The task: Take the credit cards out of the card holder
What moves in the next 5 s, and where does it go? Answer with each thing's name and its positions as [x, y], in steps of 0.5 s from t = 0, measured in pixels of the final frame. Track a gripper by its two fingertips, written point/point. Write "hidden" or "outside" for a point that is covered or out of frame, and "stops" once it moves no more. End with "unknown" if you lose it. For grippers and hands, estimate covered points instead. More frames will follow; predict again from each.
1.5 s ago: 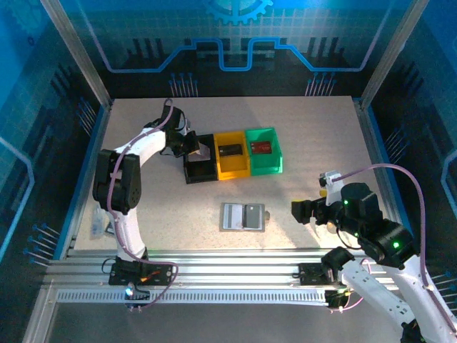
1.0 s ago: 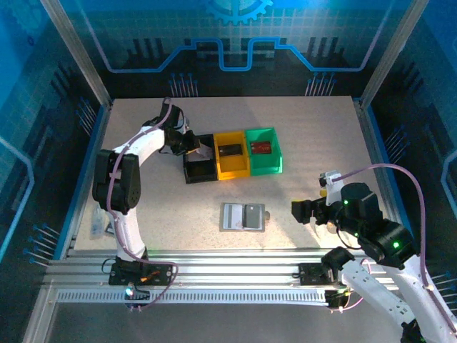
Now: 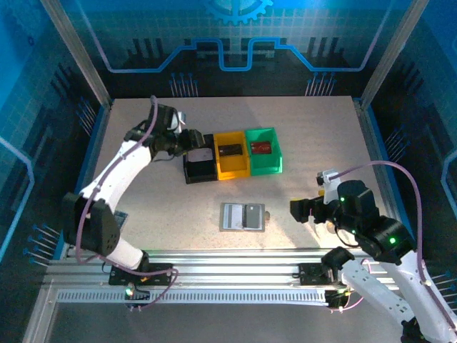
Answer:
robot's left gripper: [192, 147]/[202, 143] [221, 194]/[231, 189] [235, 210]/[245, 206] [237, 216]/[245, 213] [239, 220]/[246, 217] [241, 216]/[247, 214] stops
robot's right gripper: [293, 200]/[318, 193] [280, 200]/[303, 195] [267, 210]/[283, 210] [263, 209]/[272, 210] [263, 208]/[269, 209] [262, 208]/[265, 208] [262, 210]/[264, 210] [261, 209]/[261, 209] stops

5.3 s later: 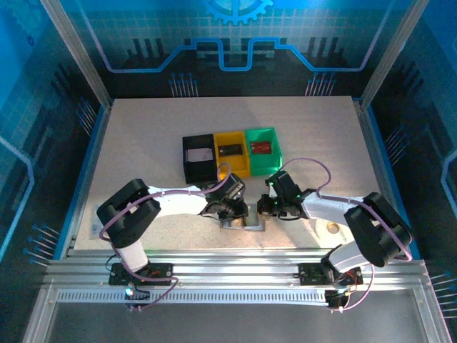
black credit card: [251, 215] [251, 215] [248, 214] [246, 213] [242, 213] [236, 213] [232, 211] [236, 209] [242, 208] [246, 208] [246, 208]
robot's left gripper: [242, 216]/[245, 215] [243, 215]/[243, 215] [241, 213]/[241, 213] [240, 213]/[241, 213] [239, 213]/[239, 213] [235, 212]/[235, 212] [225, 208]/[225, 208] [228, 204]/[228, 204] [236, 205]/[236, 205] [240, 206]/[240, 206] [239, 207]/[239, 207]
robot's right gripper: [259, 209]/[259, 209] [259, 209]/[259, 209] [257, 209]/[257, 209] [257, 209]/[257, 209] [257, 209]/[257, 209] [257, 209]/[257, 209] [258, 211]/[262, 211] [255, 205]/[266, 203] [250, 212]/[259, 210] [246, 209]/[251, 206] [250, 207]/[251, 206]

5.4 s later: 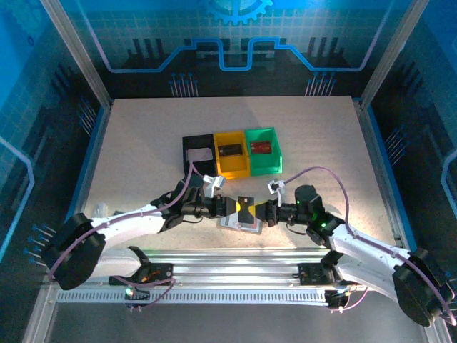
black credit card: [246, 210] [244, 218] [242, 222] [240, 227] [239, 229] [238, 228] [235, 210] [234, 201] [235, 199] [234, 199] [238, 187]
robot's left gripper: [235, 208]/[239, 208] [225, 201]/[234, 201] [223, 209]/[233, 212] [231, 215]/[238, 216] [235, 220]/[237, 221] [236, 219]/[236, 219] [225, 203]/[225, 203] [227, 195]/[227, 195] [228, 196]/[228, 196] [226, 196]/[227, 195] [210, 186]/[221, 183]
robot's right gripper: [250, 208]/[250, 208] [248, 215]/[248, 215] [245, 220]/[245, 220] [244, 223]/[244, 223] [242, 225]/[242, 225] [246, 218]/[248, 215] [253, 211]/[256, 208] [244, 209]/[248, 208] [243, 205]/[245, 204] [245, 203]/[245, 203] [246, 195]/[246, 195]

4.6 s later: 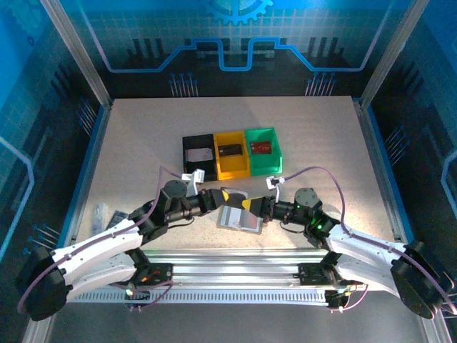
black credit card: [234, 199] [239, 184] [240, 167] [236, 157] [230, 146] [229, 147] [229, 147] [229, 146] [230, 148] stops
robot's left gripper: [224, 198]/[228, 196] [200, 179]/[213, 175] [171, 177]/[195, 172] [162, 178]/[188, 175] stops
robot's right gripper: [244, 202]/[244, 202] [250, 190]/[250, 190] [249, 164]/[249, 164] [238, 157]/[238, 157] [232, 146]/[232, 146] [230, 149]/[230, 149] [231, 147]/[231, 147] [230, 146]/[230, 146] [230, 146]/[232, 146] [231, 144]/[234, 144] [230, 134]/[235, 134]

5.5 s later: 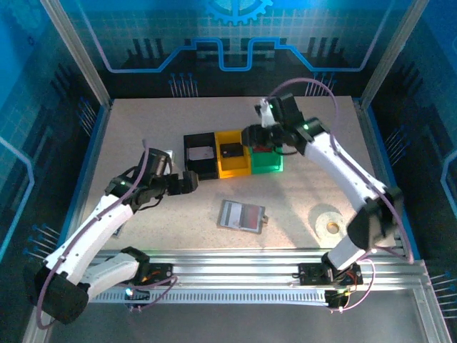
robot's left gripper: [168, 184]/[193, 181] [195, 201]/[220, 201] [207, 210]/[231, 207] [211, 215]/[235, 213] [212, 220]/[236, 217] [212, 223]/[235, 220] [211, 223]/[234, 220] [210, 222]/[231, 221] [210, 222]/[229, 221] [204, 221]/[223, 220] [205, 222]/[222, 221]
robot's right gripper: [243, 139]/[253, 139] [258, 201]/[266, 201] [253, 216]/[259, 217] stops

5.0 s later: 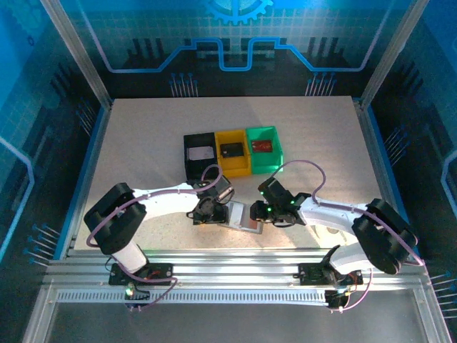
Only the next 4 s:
robot's right gripper: [253, 214]/[259, 214] [249, 213]/[255, 213] [253, 214]/[260, 214] [253, 214]/[260, 214] [253, 213]/[258, 213] [254, 213]/[256, 213] [254, 212]/[254, 212] [246, 207]/[247, 207] [236, 207]/[238, 207]

